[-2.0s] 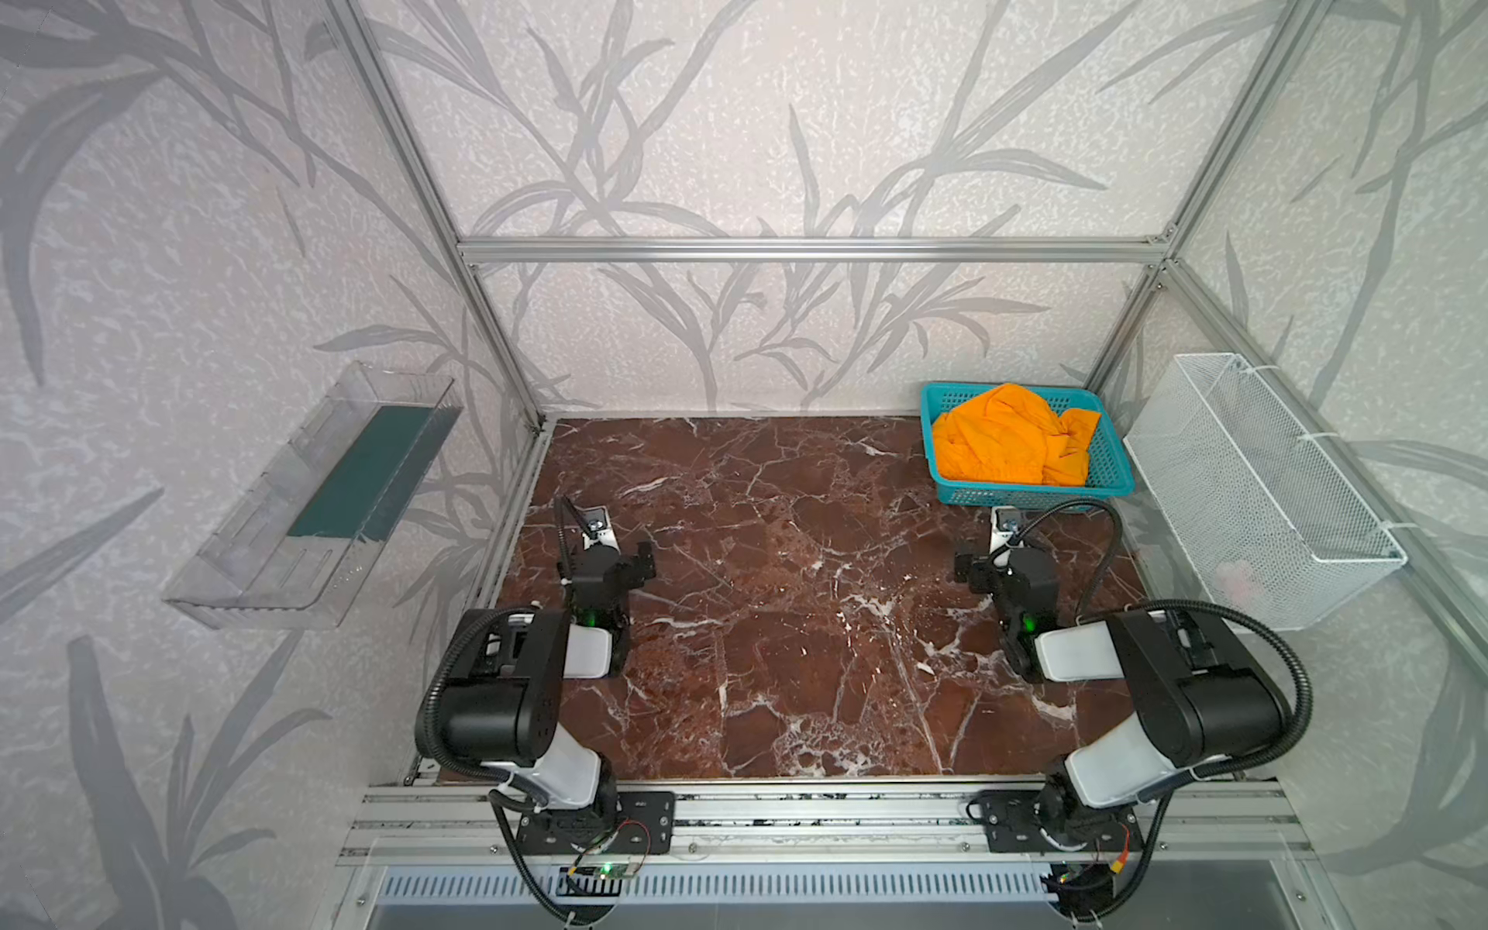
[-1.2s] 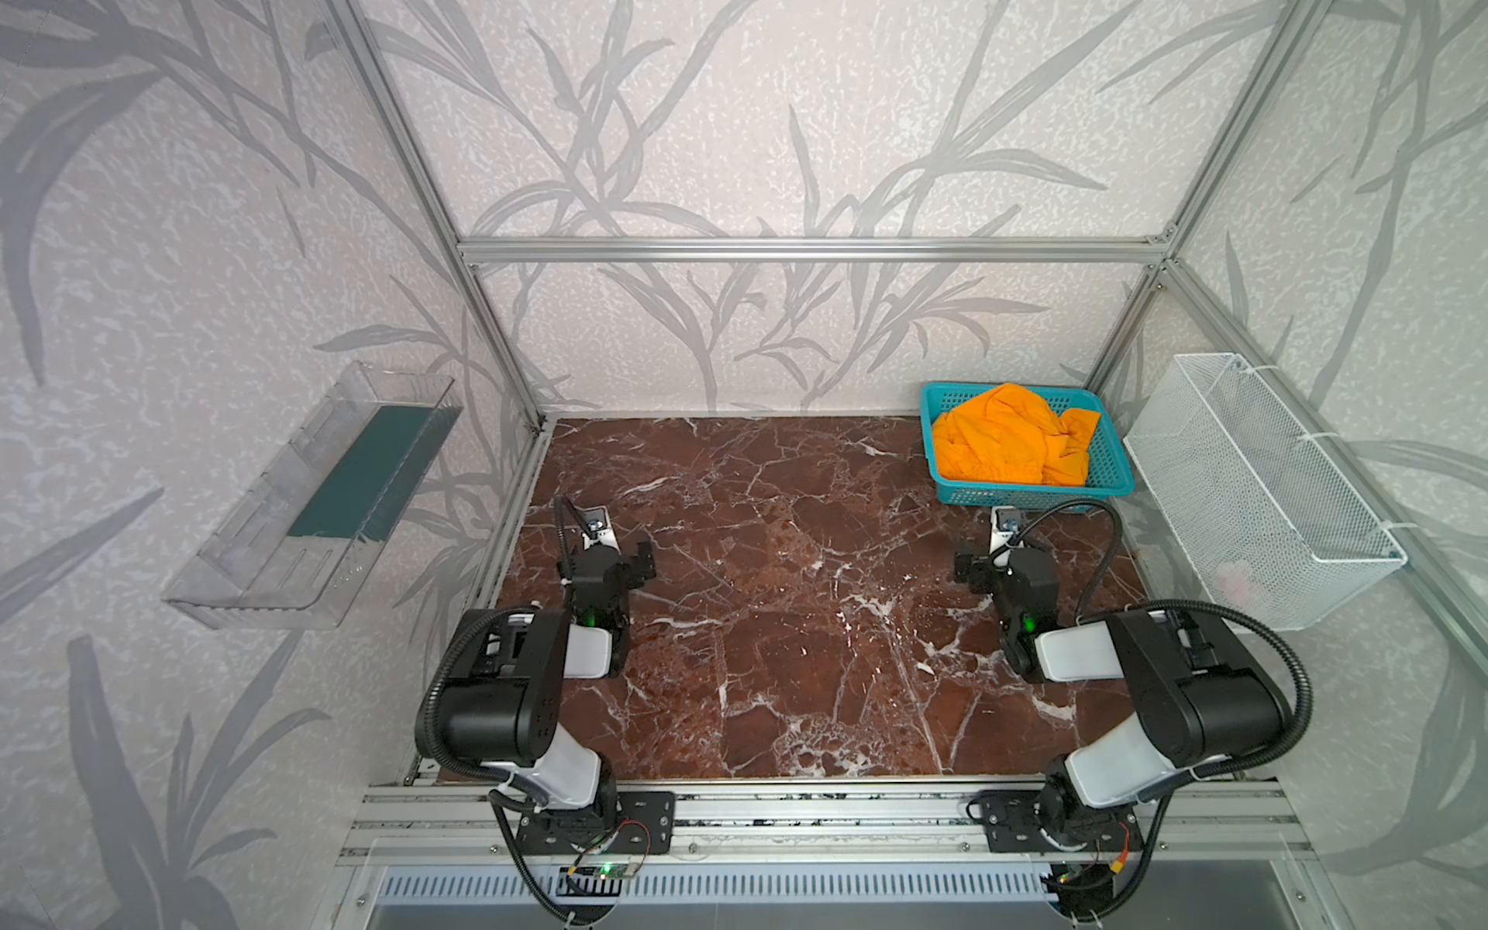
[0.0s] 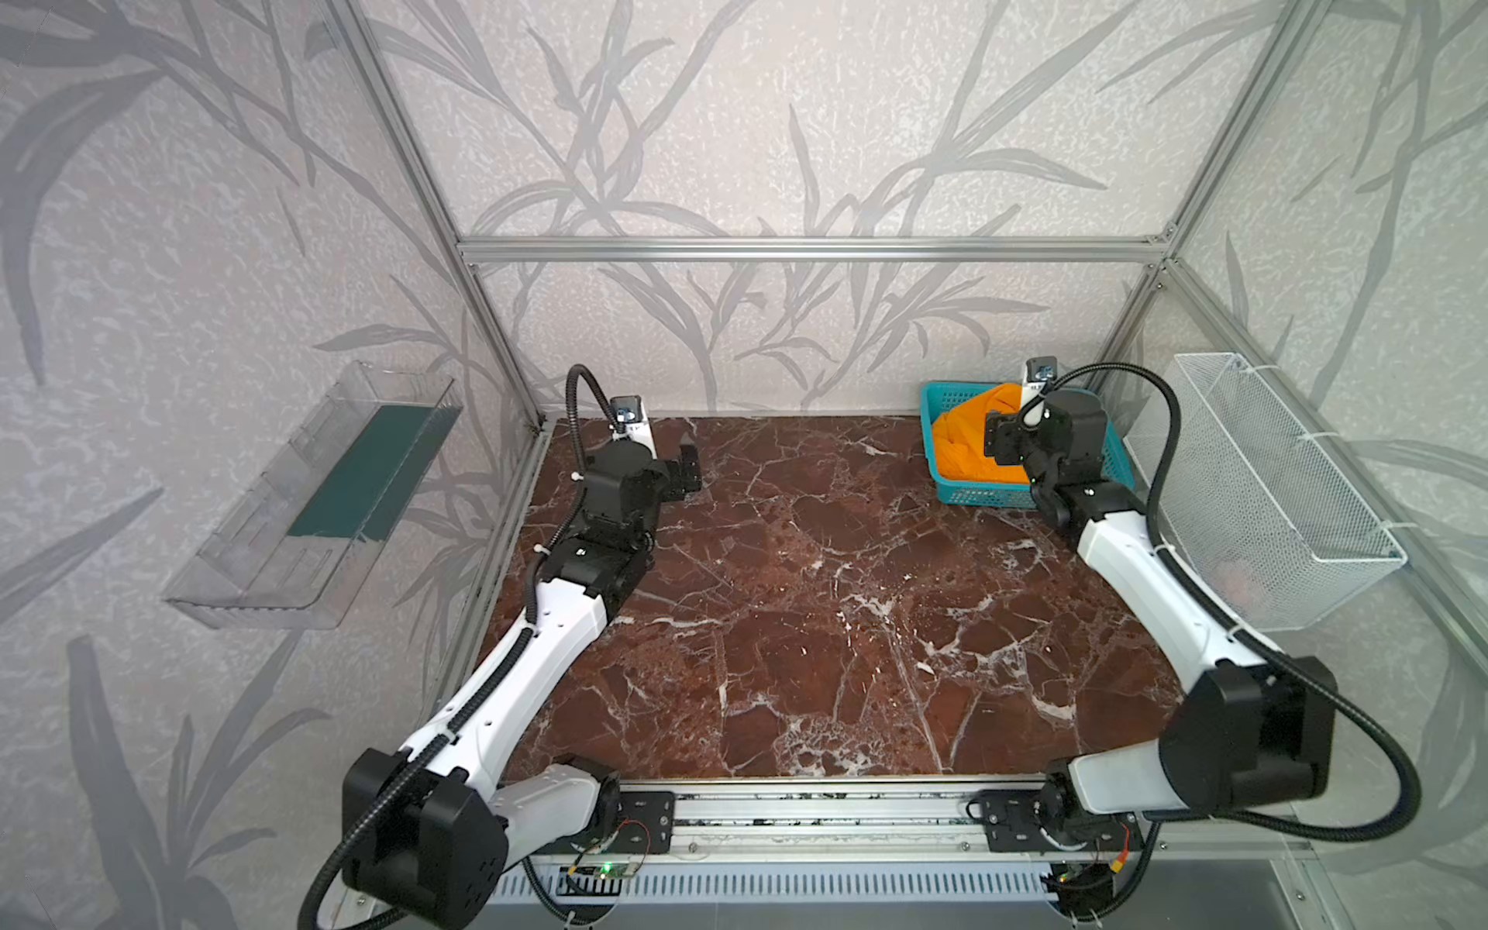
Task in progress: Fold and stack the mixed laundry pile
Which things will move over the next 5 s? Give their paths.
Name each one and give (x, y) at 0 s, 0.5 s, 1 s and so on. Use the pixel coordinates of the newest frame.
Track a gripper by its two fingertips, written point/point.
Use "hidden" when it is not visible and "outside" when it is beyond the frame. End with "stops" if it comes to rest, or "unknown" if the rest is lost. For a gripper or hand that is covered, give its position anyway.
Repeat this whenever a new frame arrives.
orange drawstring shorts: (1014, 437) (1014, 437) (1014, 439) (1008, 439) (988, 380) (820, 417) (749, 530) (749, 530) (747, 529) (741, 526) (735, 523)
robot's left gripper: (617, 441)/(681, 437) (644, 465)/(706, 466) (649, 481)/(709, 480) (650, 486)/(710, 483) (650, 489)/(709, 484) (627, 485)/(690, 479) (626, 532)/(685, 524) (605, 553)/(653, 531) (598, 536)/(639, 514) (594, 528)/(622, 510) (607, 528)/(624, 516)
robot's right gripper: (995, 414)/(1048, 411) (988, 441)/(1025, 440) (998, 454)/(1020, 455) (1006, 445)/(1006, 445) (1009, 301)/(1010, 301) (863, 337)/(863, 337) (867, 516)/(888, 510) (858, 557)/(885, 549) (843, 594)/(869, 591) (834, 581)/(861, 581) (839, 577)/(848, 577)

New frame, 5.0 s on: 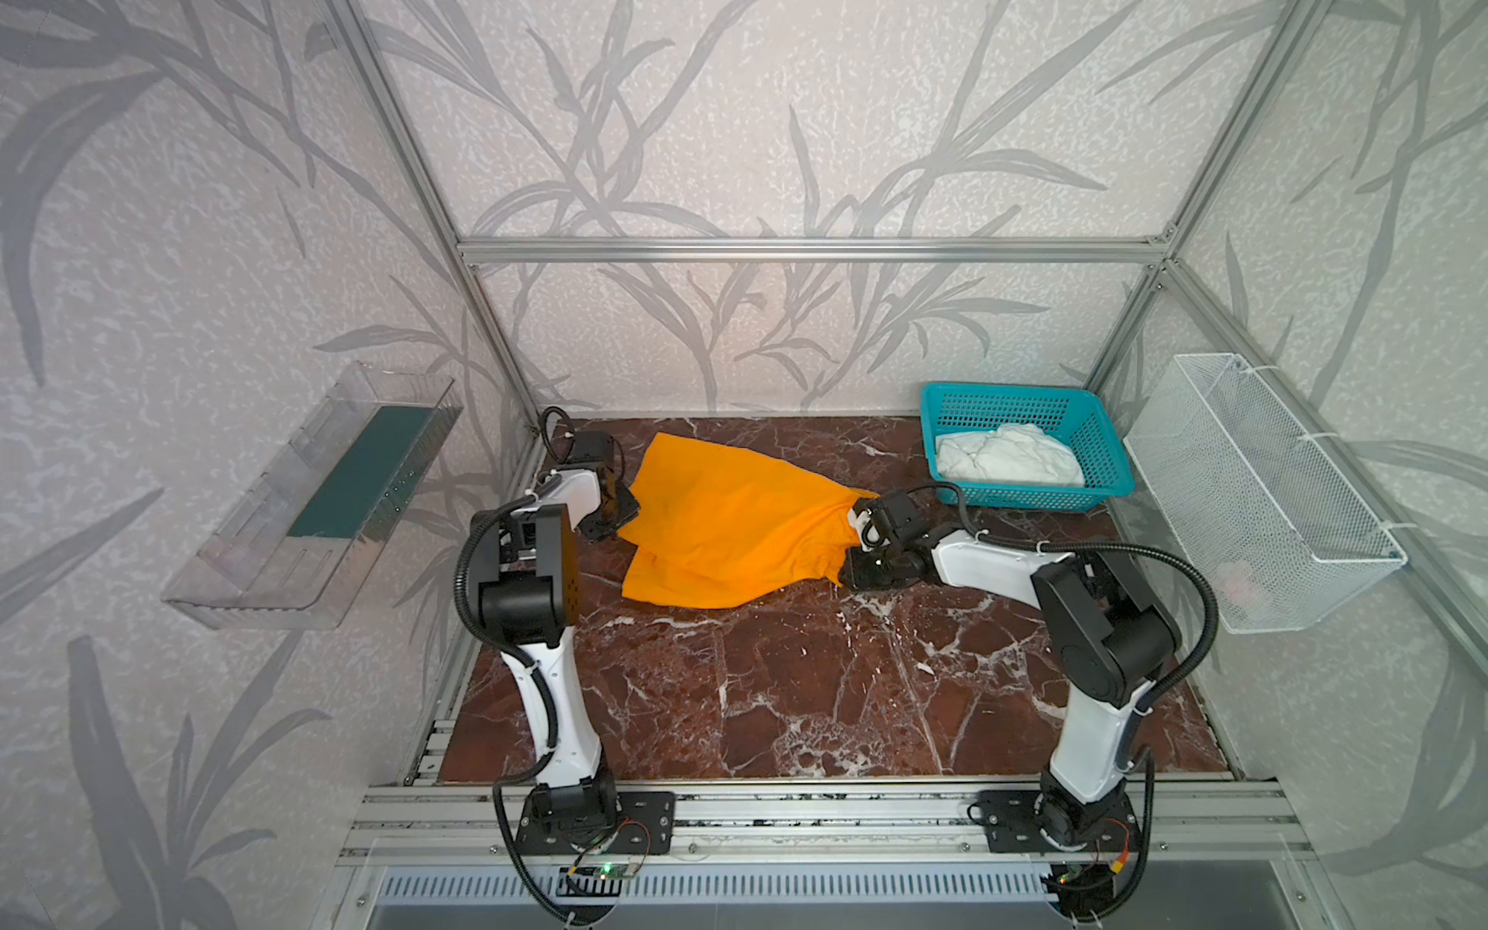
orange drawstring shorts: (735, 523) (730, 520) (737, 529) (765, 574) (762, 581) (759, 574) (754, 538) (749, 502) (765, 579) (740, 438) (757, 433)
robot's left gripper: (607, 528)/(624, 516) (614, 521)/(614, 521) (612, 492)/(612, 492) (646, 503)/(646, 503) (648, 519)/(648, 519) (647, 524)/(647, 524) (626, 485)/(626, 485) (569, 334)/(569, 334) (615, 516)/(615, 516) (608, 292)/(608, 292) (543, 317)/(543, 317)
robot's right gripper: (839, 577)/(848, 577) (844, 572)/(844, 571) (874, 556)/(875, 556) (901, 668)/(916, 667) (878, 667)/(906, 672) (862, 652)/(877, 656) (880, 594)/(881, 594) (915, 468)/(916, 468) (906, 591)/(907, 590) (874, 395)/(875, 394) (939, 406)/(939, 405)

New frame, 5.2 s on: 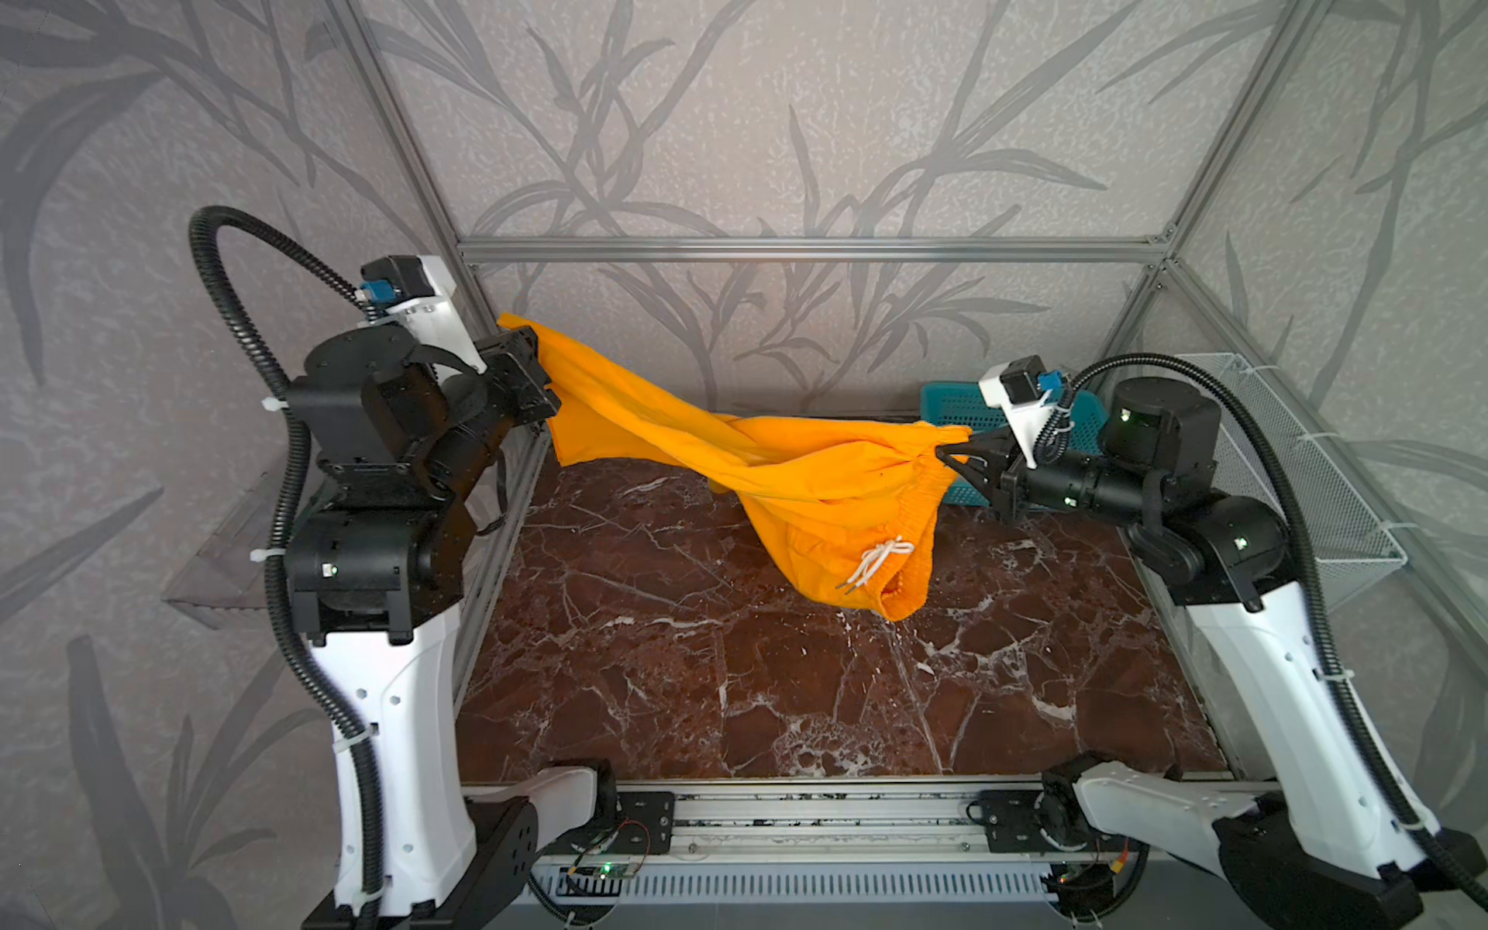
orange drawstring shorts: (774, 467) (709, 520) (742, 542) (758, 542) (758, 542) (761, 545) (768, 551) (772, 553) (772, 553) (780, 539) (778, 541)
robot's left gripper: (530, 330)/(530, 330) (477, 318)/(477, 318) (631, 356)/(632, 356) (611, 390)/(648, 377) (624, 576)/(657, 560) (637, 631)/(660, 616) (658, 597)/(658, 597) (606, 586)/(638, 572) (608, 662)/(633, 648) (621, 588)/(621, 588) (611, 569)/(633, 562)
robot's right gripper: (938, 448)/(938, 447) (960, 486)/(961, 485) (876, 470)/(877, 470) (878, 480)/(912, 472) (874, 564)/(902, 558) (887, 571)/(890, 570) (902, 602)/(903, 602) (898, 609)/(898, 609) (894, 605)/(895, 605) (895, 598)/(895, 598) (896, 590)/(896, 590)

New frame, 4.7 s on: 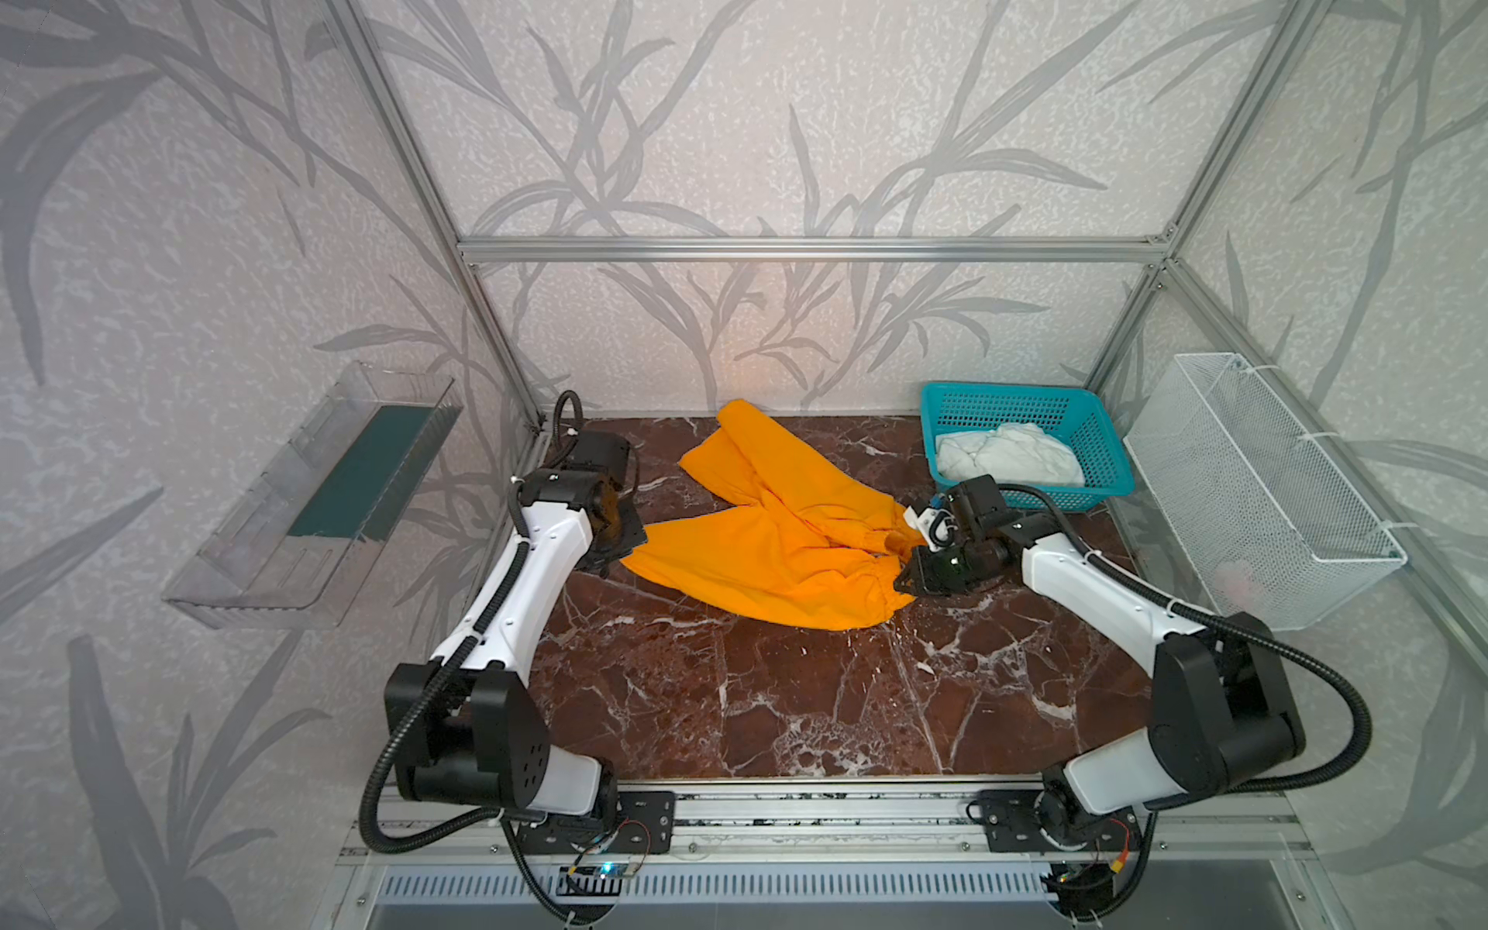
orange drawstring shorts: (786, 530) (772, 549) (775, 550) (781, 534) (788, 505) (786, 532) (775, 510) (762, 402) (775, 517) (765, 534) (755, 550)
robot's left gripper: (611, 551)/(615, 549) (605, 585)/(637, 574) (605, 651)/(635, 637) (619, 598)/(619, 598) (587, 482)/(587, 482) (559, 482)/(559, 482) (569, 388)/(569, 388) (529, 297)/(529, 297) (615, 575)/(615, 575) (593, 585)/(593, 585) (559, 550)/(586, 538)
robot's right gripper: (896, 587)/(896, 587) (896, 590)/(896, 590) (901, 602)/(901, 602) (901, 589)/(901, 589) (912, 498)/(912, 498) (930, 501)/(930, 501) (912, 433)/(912, 433) (934, 351)/(935, 351) (889, 606)/(889, 606) (903, 599)/(928, 601) (908, 564)/(927, 570)

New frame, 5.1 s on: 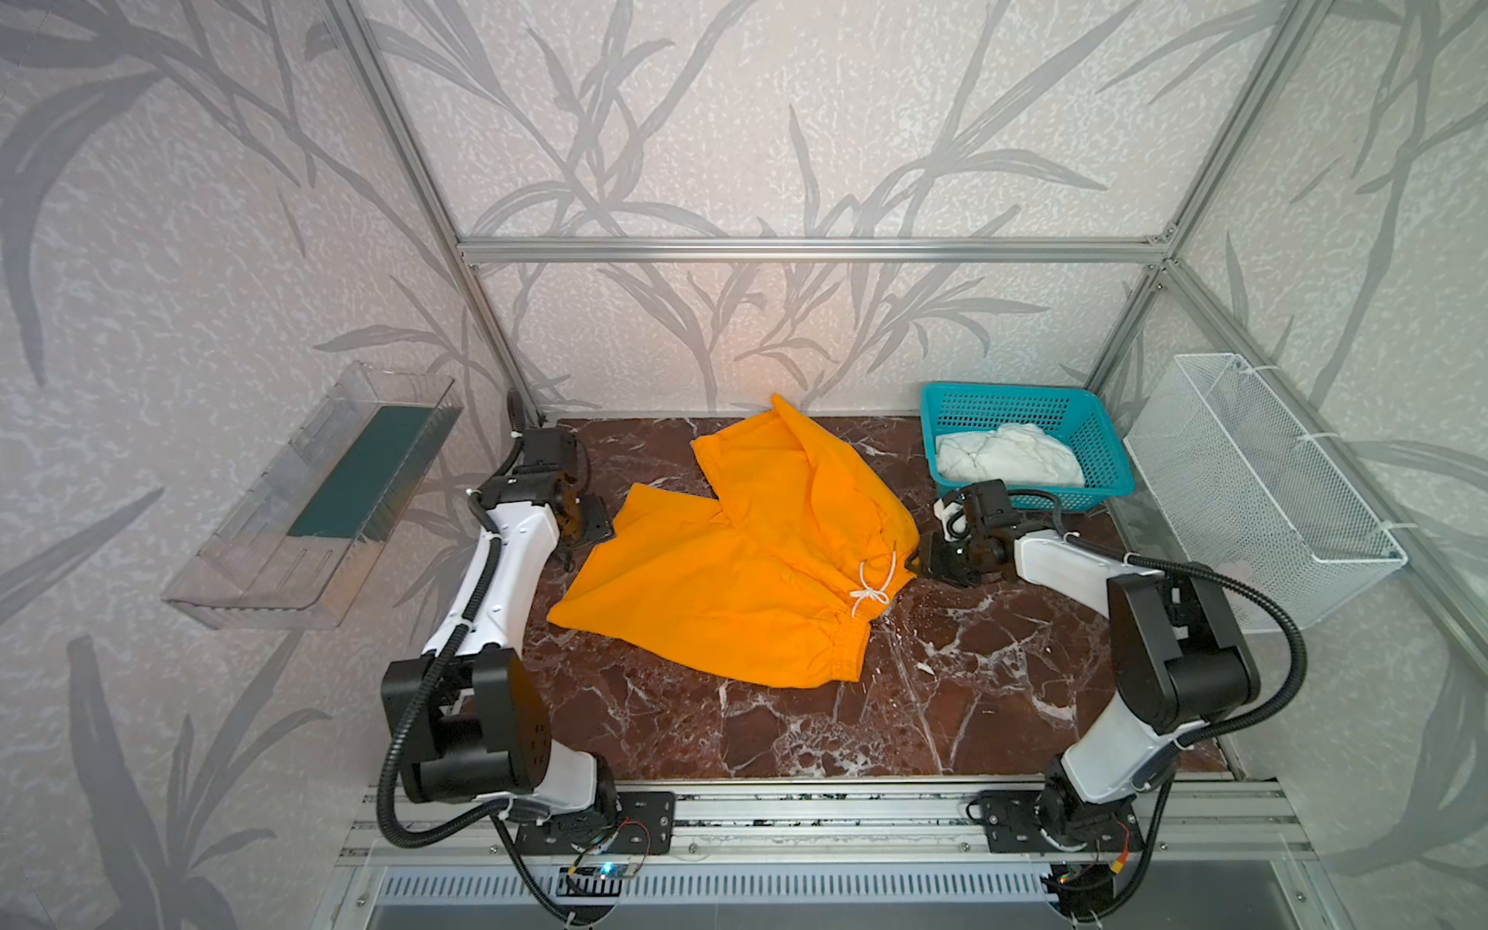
robot's left gripper: (563, 544)/(602, 530) (761, 609)/(800, 623) (823, 656)/(863, 678) (816, 658)/(836, 668) (802, 660)/(815, 667) (818, 651)/(851, 665) (805, 663)/(813, 667) (810, 679)/(822, 688) (776, 617)/(794, 621) (649, 610)/(672, 603) (606, 610)/(634, 597)
robot's right gripper: (906, 564)/(924, 571) (901, 563)/(921, 571) (898, 562)/(918, 569) (893, 562)/(912, 569) (877, 570)/(897, 578) (877, 568)/(895, 576) (878, 556)/(879, 556) (880, 536)/(889, 538) (872, 590)/(880, 589) (840, 618)/(844, 617) (812, 654)/(817, 651)

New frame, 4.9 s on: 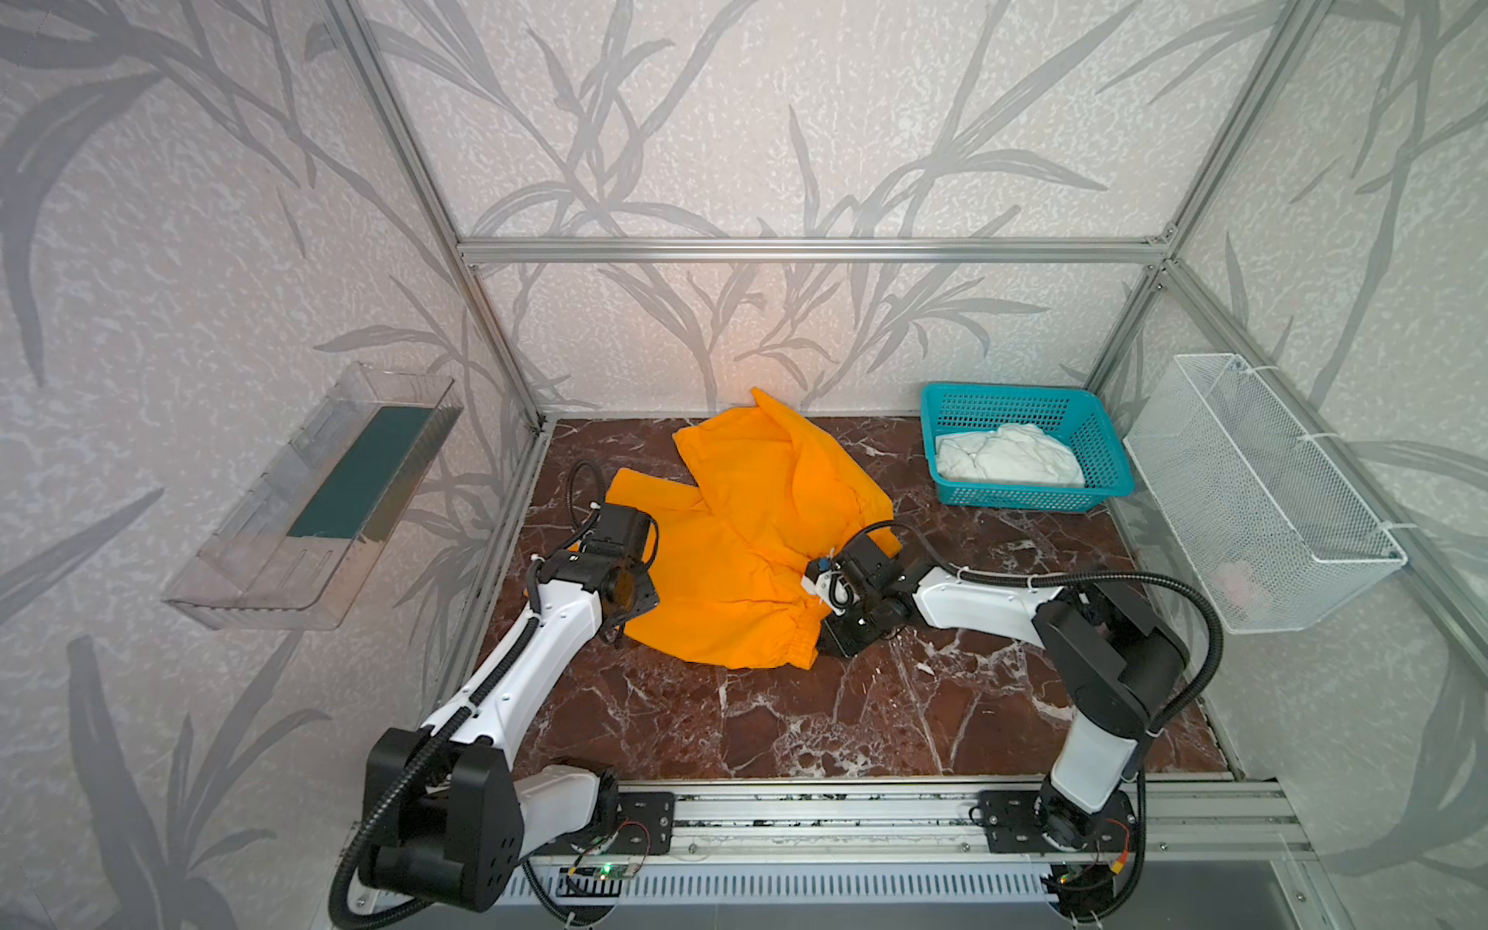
orange drawstring shorts: (742, 535) (738, 537) (735, 537) (731, 535) (730, 536) (730, 537) (739, 547) (754, 563) (770, 579) stops
robot's left gripper: (610, 609)/(637, 597) (589, 591)/(619, 577) (572, 573)/(602, 558) (559, 574)/(590, 558) (558, 570)/(589, 555) (560, 569)/(592, 555) (562, 569)/(593, 555) (567, 570)/(601, 555) (586, 646)/(617, 627) (574, 657)/(598, 638) (590, 654)/(599, 646)
robot's right gripper: (819, 651)/(824, 648) (806, 676)/(814, 670) (792, 661)/(809, 653) (783, 661)/(795, 659) (789, 655)/(789, 655) (780, 654)/(798, 654) (774, 652)/(784, 653) (831, 671)/(832, 671) (872, 698)/(875, 698) stops

